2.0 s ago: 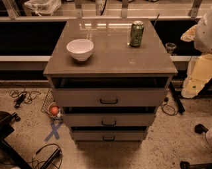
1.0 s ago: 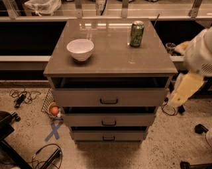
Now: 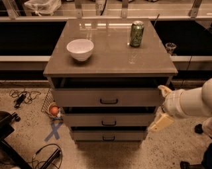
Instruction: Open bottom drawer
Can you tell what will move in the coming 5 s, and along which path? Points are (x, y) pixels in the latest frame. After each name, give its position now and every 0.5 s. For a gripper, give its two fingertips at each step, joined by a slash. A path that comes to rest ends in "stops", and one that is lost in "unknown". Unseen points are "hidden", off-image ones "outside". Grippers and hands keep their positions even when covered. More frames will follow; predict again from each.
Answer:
robot gripper: (158, 87)/(149, 130) (157, 89)/(142, 126) (158, 88)/(139, 122) (154, 101)/(137, 135) (149, 113)/(134, 147) (145, 122)/(131, 155) (140, 121)/(128, 153) (138, 124)/(125, 155) (133, 129)/(122, 160) (129, 128)/(119, 157) (127, 127)/(117, 153)

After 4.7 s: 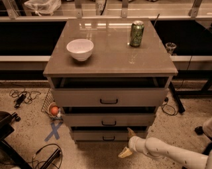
robot gripper: (128, 128)/(118, 156) (126, 127)/(117, 152) (123, 128)/(115, 148) (118, 130)/(113, 144) (113, 132)/(111, 140) (118, 128)/(110, 147) (119, 128)/(111, 151) (119, 128)/(111, 151) (117, 130)/(111, 148) (113, 133)/(111, 142) (112, 135)/(111, 142)

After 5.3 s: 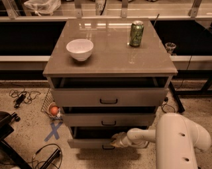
gray drawer with black handle: (108, 138) (108, 140) (108, 143) (108, 143) (108, 143) (108, 145) (108, 146) (108, 148) (108, 148) (108, 147) (108, 146)
robot gripper: (112, 137)/(111, 144) (113, 141)/(112, 148) (114, 147)/(113, 153) (114, 147)/(113, 153) (114, 147)/(113, 153) (114, 150)/(113, 156) (114, 153)/(113, 160) (115, 157)/(114, 163) (117, 155)/(115, 166) (120, 151)/(116, 167) (123, 147)/(117, 168)

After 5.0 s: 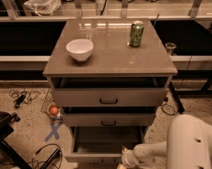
gray drawer with black handle: (108, 146) (108, 146) (108, 146) (108, 146) (108, 146) (108, 146) (108, 146) (108, 146) (108, 146) (108, 148) (108, 150)
robot gripper: (123, 147)/(117, 168) (121, 145)/(117, 160) (120, 143)/(118, 151) (121, 140)/(120, 144) (128, 137)/(127, 140) (130, 136)/(129, 139) (129, 136)/(128, 139) (126, 139)/(125, 142) (125, 142)/(124, 145) (125, 149)/(124, 152) (126, 155)/(125, 158)

